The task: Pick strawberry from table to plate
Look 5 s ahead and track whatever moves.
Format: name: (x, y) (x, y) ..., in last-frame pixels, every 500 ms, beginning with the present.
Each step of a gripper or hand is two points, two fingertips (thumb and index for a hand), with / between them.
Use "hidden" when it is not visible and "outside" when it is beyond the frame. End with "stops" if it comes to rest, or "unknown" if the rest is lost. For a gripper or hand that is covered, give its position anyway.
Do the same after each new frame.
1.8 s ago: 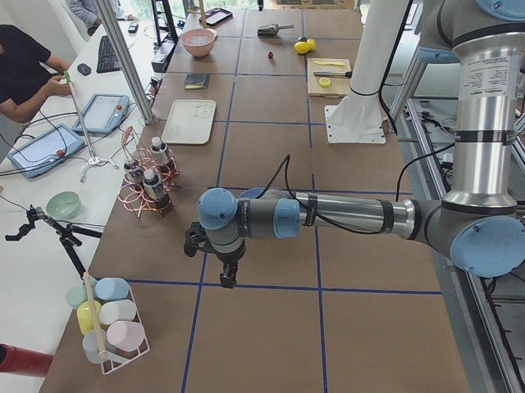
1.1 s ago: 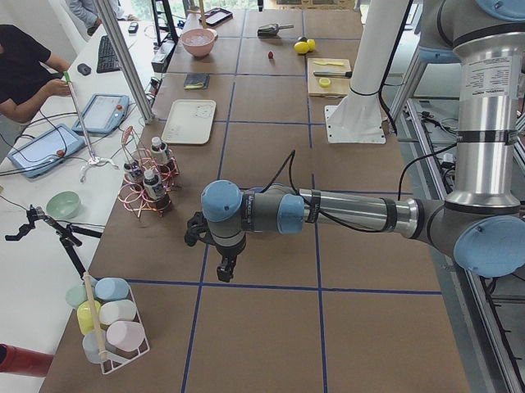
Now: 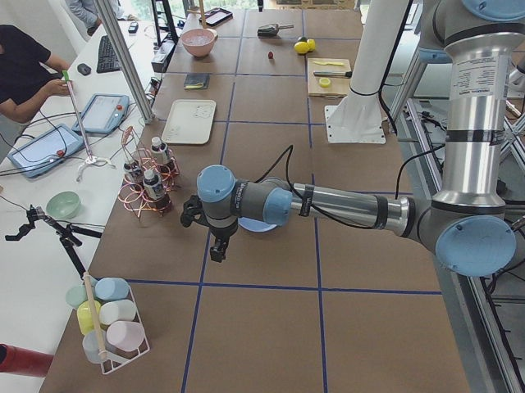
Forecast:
blue plate: (258, 210) (258, 210) (258, 210) (258, 205) (257, 197) (257, 188) (259, 140) (263, 127) (267, 124) (270, 121) (272, 120)
reacher tool with green handle: (81, 124) (85, 122) (90, 120) (93, 118) (97, 115) (100, 113) (93, 117) stops
robot's left gripper: (223, 257)/(233, 231) (235, 241)/(246, 219) (249, 234)/(257, 214) (252, 239)/(259, 220) (254, 235)/(258, 225) (252, 209)/(252, 208) (253, 161)/(253, 160) (270, 131)/(270, 130) (272, 132)/(272, 131) stops

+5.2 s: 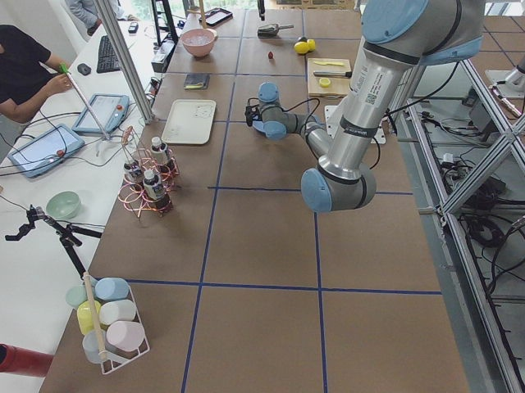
reacher tool with green handle: (94, 115) (98, 109) (101, 104) (100, 103) (100, 103) (99, 103) (98, 102) (97, 102) (96, 103) stops
human hand on the left: (66, 75)/(71, 79) (66, 74)/(71, 78) (66, 74)/(71, 78) (65, 74)/(70, 77) (63, 74)/(69, 77) (61, 73)/(66, 77) stops
human hand on the right: (62, 68)/(68, 69) (61, 67)/(67, 69) (60, 67)/(66, 69) (59, 67)/(66, 69) (58, 67)/(65, 69) (56, 66)/(64, 69) stops
robot's left gripper: (272, 137)/(271, 127) (270, 132)/(269, 118) (269, 131)/(268, 117) (268, 131)/(268, 117) (268, 131)/(268, 117) (268, 131)/(268, 116) (268, 129)/(267, 114) (264, 129)/(263, 113) stops
robot's right gripper: (263, 22)/(262, 18) (261, 41)/(261, 35) (266, 53)/(266, 46) (269, 57)/(269, 50) (270, 59)/(270, 53) (269, 58)/(269, 56) (267, 66)/(268, 64) (266, 90)/(268, 88) (266, 112)/(268, 110) (267, 119)/(270, 117) (270, 122)/(272, 119)

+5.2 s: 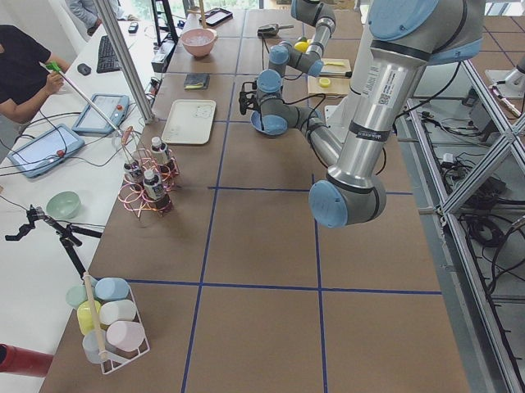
reacher tool with green handle: (94, 106) (95, 109) (96, 112) (90, 117) (85, 119) (93, 114) (88, 116) (83, 117) (85, 116) (95, 111) (98, 106)
robot's left gripper: (264, 128)/(263, 111) (264, 128)/(263, 111) (264, 128)/(263, 111) (263, 130)/(262, 112) (254, 153)/(257, 135) (236, 195)/(246, 177) (223, 239)/(238, 218) (229, 256)/(241, 230) (233, 261)/(244, 234) (229, 272)/(241, 245) (232, 279)/(242, 252)
robot's right gripper: (270, 122)/(273, 119) (270, 122)/(273, 119) (270, 122)/(273, 117) (265, 114)/(273, 106) (262, 79)/(269, 72) (259, 44)/(262, 37) (259, 25)/(259, 17) (261, 19)/(260, 12) stops

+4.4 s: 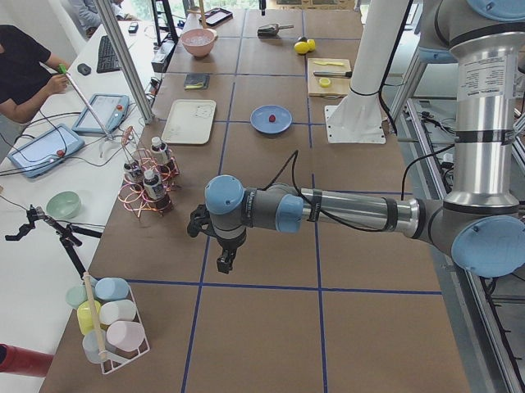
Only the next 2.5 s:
reacher tool with green handle: (94, 113) (97, 108) (98, 105) (92, 110) (85, 114) (80, 118)
robot's left gripper: (229, 268)/(241, 242) (231, 277)/(242, 250) (227, 281)/(238, 254) (223, 278)/(235, 252) (230, 282)/(239, 254) (231, 286)/(241, 258)

